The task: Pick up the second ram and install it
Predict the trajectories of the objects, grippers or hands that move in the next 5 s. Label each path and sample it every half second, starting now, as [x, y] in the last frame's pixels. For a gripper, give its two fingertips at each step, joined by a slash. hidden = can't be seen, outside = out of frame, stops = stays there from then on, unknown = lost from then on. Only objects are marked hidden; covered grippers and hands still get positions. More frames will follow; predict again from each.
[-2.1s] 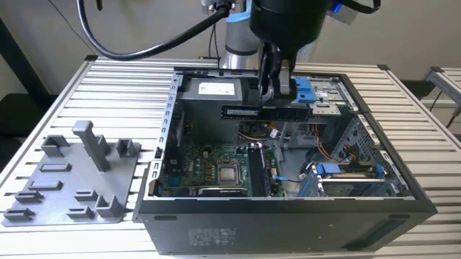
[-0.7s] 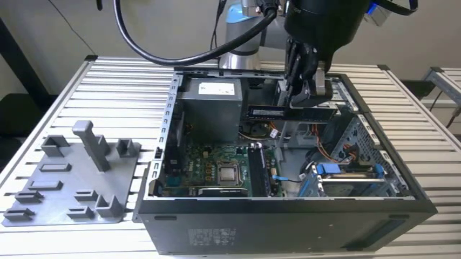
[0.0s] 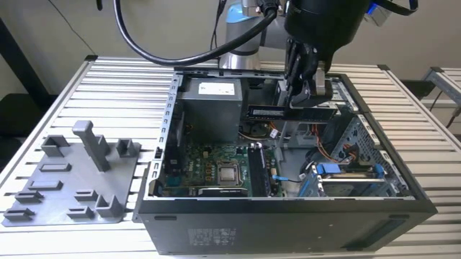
RAM stick: [292, 114] [291, 111] [290, 107] [288, 102] [286, 95] [284, 90] [282, 85] [281, 83] stops
gripper: [289, 112]/[290, 114] [289, 111]/[289, 113] [287, 105]/[287, 107] [285, 99]/[285, 101] [283, 94]/[283, 96] [281, 89]/[281, 90] [279, 84]/[279, 85] [277, 80]/[278, 81] stops

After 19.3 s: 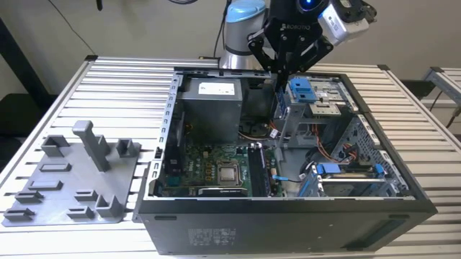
RAM stick: [279, 92] [279, 95] [278, 98] [277, 101] [276, 105] [276, 108] [275, 111] [275, 114] [275, 117] [274, 119] [273, 123]
gripper: [279, 88]/[277, 88] [279, 90]/[277, 90] [278, 92]/[276, 92] [277, 94]/[275, 94] [275, 97]/[273, 97] [275, 100]/[273, 100] [274, 103]/[272, 103] [274, 105]/[272, 105] [273, 107]/[271, 107] [273, 109]/[271, 109] [272, 112]/[270, 112]

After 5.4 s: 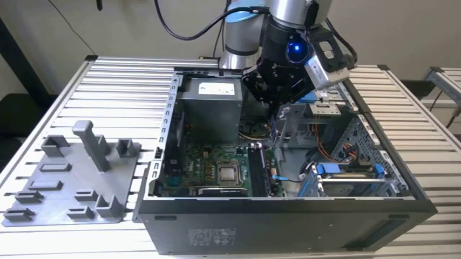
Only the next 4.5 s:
RAM stick: [272, 126] [271, 129] [271, 131] [270, 134] [269, 136] [268, 139] [267, 142] [265, 146] [262, 150] [259, 153]
gripper: [271, 115]/[269, 115] [271, 118]/[269, 118] [270, 120]/[269, 120] [269, 122]/[267, 122] [268, 124]/[266, 124] [268, 127]/[266, 127] [267, 130]/[265, 130] [265, 133]/[263, 133] [262, 136]/[260, 136] [258, 139]/[256, 139]

